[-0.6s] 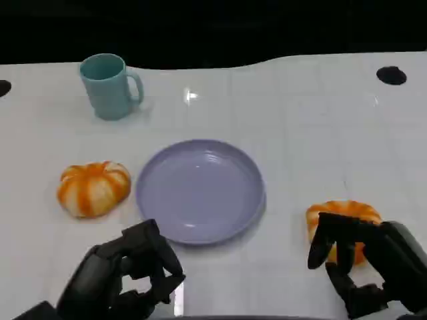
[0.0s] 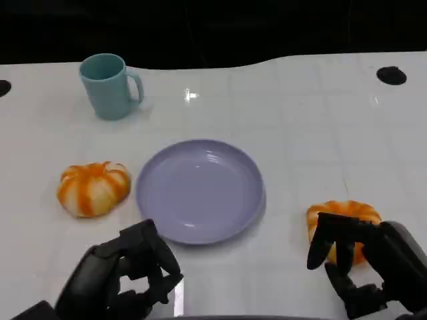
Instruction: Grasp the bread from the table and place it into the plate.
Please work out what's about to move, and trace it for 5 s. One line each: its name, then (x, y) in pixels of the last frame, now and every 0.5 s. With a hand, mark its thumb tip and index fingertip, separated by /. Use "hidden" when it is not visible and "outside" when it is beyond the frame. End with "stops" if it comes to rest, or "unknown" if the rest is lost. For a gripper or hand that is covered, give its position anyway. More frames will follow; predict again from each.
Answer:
orange-striped bread roll: (343, 233) (343, 233) (343, 233) (343, 233) (343, 233) (340, 228) (330, 213) (318, 191) (262, 170) (219, 174) (207, 191)
left robot hand: (181, 275)/(177, 271) (180, 274)/(176, 270) (179, 274)/(175, 270) (177, 273)/(173, 269) (179, 274)/(175, 270) (181, 276)/(177, 272) (183, 276)/(180, 272) (185, 275)/(181, 271) (186, 279)/(183, 274) (190, 283)/(186, 278) (191, 283)/(187, 278)
right robot hand: (328, 265)/(311, 266) (334, 269)/(311, 241) (341, 272)/(312, 215) (348, 275)/(312, 190) (349, 271)/(316, 198) (343, 259)/(316, 204) (329, 239)/(311, 199) (316, 219)/(303, 184) (262, 203)/(248, 167) (223, 203)/(201, 167) (218, 205)/(188, 161)

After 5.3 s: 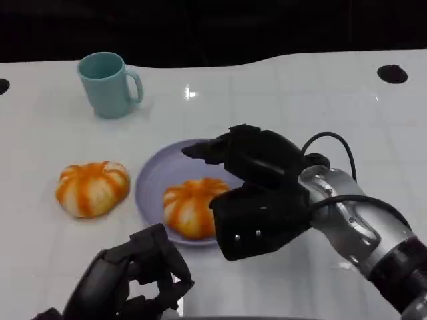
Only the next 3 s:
left robot hand: (192, 283)/(188, 278) (192, 280)/(188, 276) (191, 280)/(188, 276) (190, 279)/(187, 275) (187, 278)/(183, 274) (184, 278)/(180, 274) (182, 279)/(178, 275)
right robot hand: (216, 206)/(184, 151) (238, 210)/(209, 145) (273, 229)/(250, 196) (312, 251)/(294, 250) (327, 263)/(310, 266) (333, 271)/(316, 273) (334, 273)/(320, 277)

